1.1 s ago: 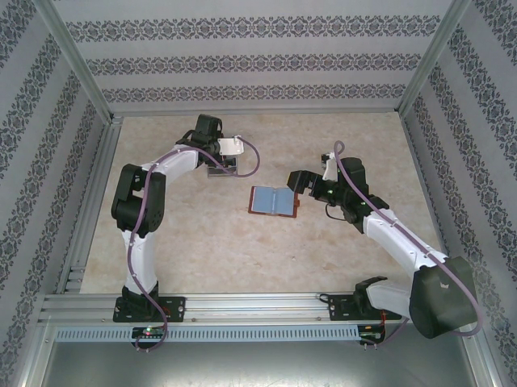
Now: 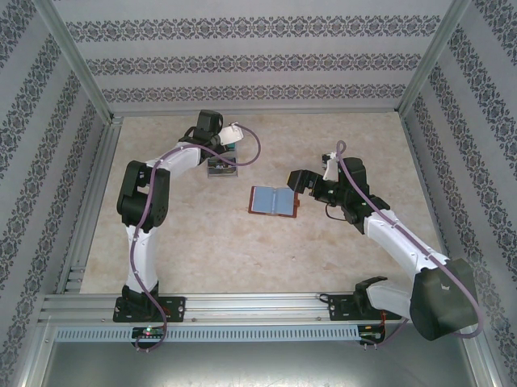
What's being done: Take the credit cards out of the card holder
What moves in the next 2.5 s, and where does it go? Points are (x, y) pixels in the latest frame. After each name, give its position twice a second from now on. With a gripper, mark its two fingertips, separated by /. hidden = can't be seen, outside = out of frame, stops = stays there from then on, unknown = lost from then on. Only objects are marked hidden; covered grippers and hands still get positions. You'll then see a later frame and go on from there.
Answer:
robot's left gripper: (194, 127)/(203, 141) (184, 112)/(204, 131) (150, 122)/(183, 124) (109, 209)/(138, 193) (113, 206)/(139, 192) (127, 194)/(153, 182)
robot's right gripper: (288, 176)/(307, 182) (289, 176)/(308, 183) (306, 169)/(328, 176) (332, 178)/(361, 183) (333, 170)/(361, 172) (339, 172)/(367, 173)

